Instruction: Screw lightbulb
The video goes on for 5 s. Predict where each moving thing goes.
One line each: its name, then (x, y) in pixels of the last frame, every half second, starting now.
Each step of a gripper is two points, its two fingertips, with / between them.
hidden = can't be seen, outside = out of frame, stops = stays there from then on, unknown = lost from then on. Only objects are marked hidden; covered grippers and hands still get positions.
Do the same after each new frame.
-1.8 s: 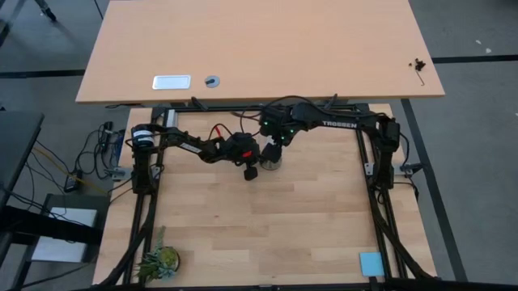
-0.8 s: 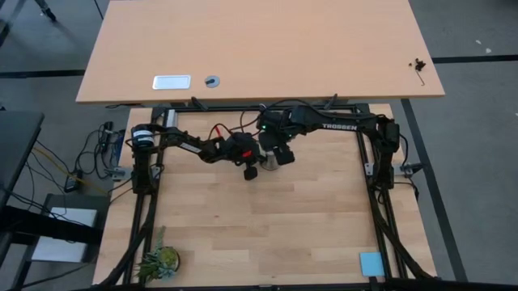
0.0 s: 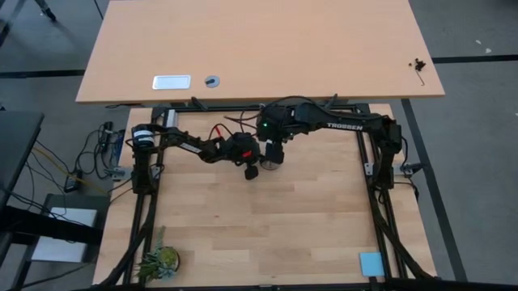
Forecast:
robot's right gripper: (267, 148)/(269, 137) (269, 153)/(269, 141) (270, 150)/(270, 150) (272, 152)/(272, 152) (271, 159)/(271, 159) (277, 158)/(277, 158) (283, 163)/(283, 161) (281, 162)/(282, 160) (280, 160)/(280, 159) (278, 159)/(278, 158) (273, 156)/(275, 153)

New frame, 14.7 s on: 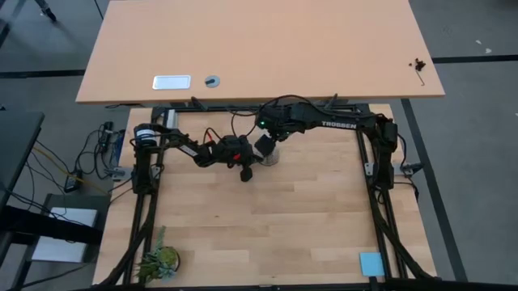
robot's right gripper: (265, 143)/(274, 134) (264, 143)/(272, 135) (263, 144)/(262, 133) (261, 145)/(269, 138) (265, 142)/(274, 137) (264, 143)/(272, 137) (267, 143)/(268, 135) (266, 140)/(273, 134) (262, 144)/(272, 136) (263, 148)/(273, 139) (266, 148)/(267, 137)

